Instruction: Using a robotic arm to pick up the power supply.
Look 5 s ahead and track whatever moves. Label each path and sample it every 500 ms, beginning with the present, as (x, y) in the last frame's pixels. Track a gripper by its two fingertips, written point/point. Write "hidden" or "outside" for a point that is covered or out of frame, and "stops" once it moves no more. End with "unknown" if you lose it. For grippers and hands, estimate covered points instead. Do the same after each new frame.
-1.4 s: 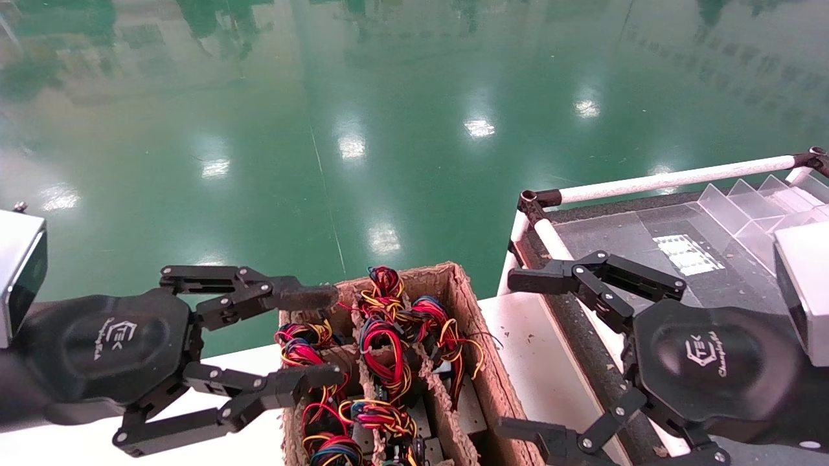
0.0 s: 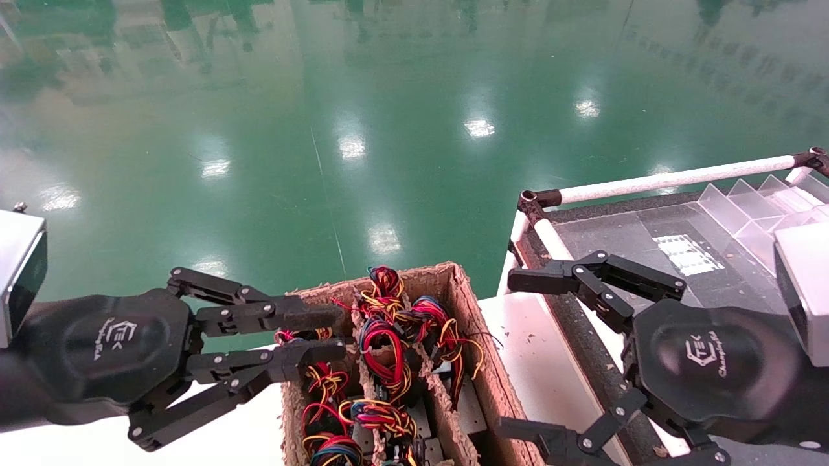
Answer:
gray power supply with colored cables: (455, 392) (455, 392) (455, 392) (455, 392) (455, 392) (455, 392) (455, 392) (455, 382) (460, 336) (497, 235) (567, 196)
robot's left gripper: (344, 344)/(344, 325) (338, 369)/(338, 303) (323, 402)/(326, 281) (315, 415)/(319, 273) stops
robot's right gripper: (500, 424)/(507, 307) (501, 423)/(508, 306) (496, 386)/(510, 296) (451, 352)/(473, 293) (430, 336)/(454, 288) (426, 336)/(444, 300) (431, 325)/(438, 310) (433, 307)/(436, 302) (447, 232)/(450, 227) (516, 81)/(519, 75) (617, 27)/(621, 22)

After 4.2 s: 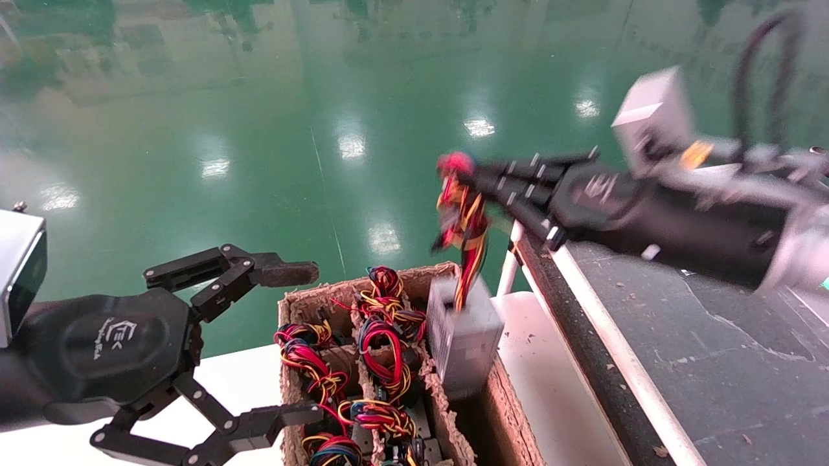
gray power supply with colored cables: (464, 309) (519, 185) (599, 203) (654, 221) (615, 233) (587, 207) (586, 202) (592, 207) (581, 193) (575, 188) (568, 191)
robot's right gripper: (466, 176)/(470, 172) (556, 36)/(561, 31) (654, 44)/(659, 39) (672, 108)/(676, 104) (620, 116)/(623, 113) (586, 102)/(590, 99) (580, 92)/(583, 88) (583, 97)/(587, 93) (580, 85)/(583, 82) (564, 83)/(568, 80) (569, 88)/(574, 83)

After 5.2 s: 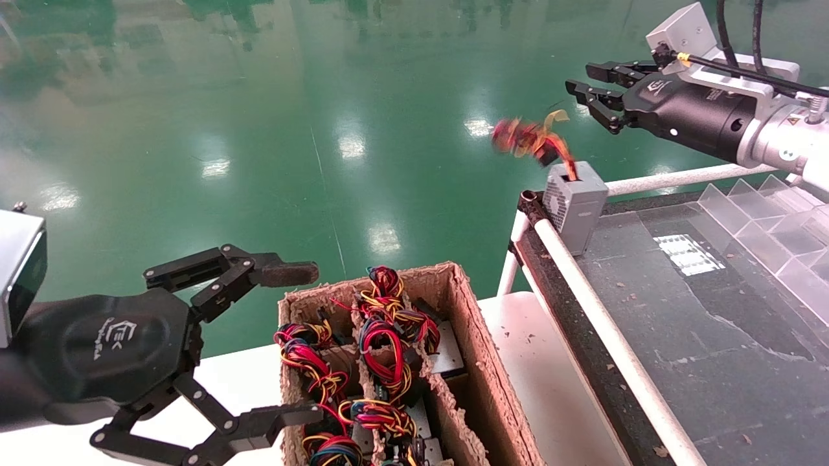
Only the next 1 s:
robot's right gripper: (573, 85)/(582, 77) (588, 56)/(616, 35) (579, 75)/(622, 38)

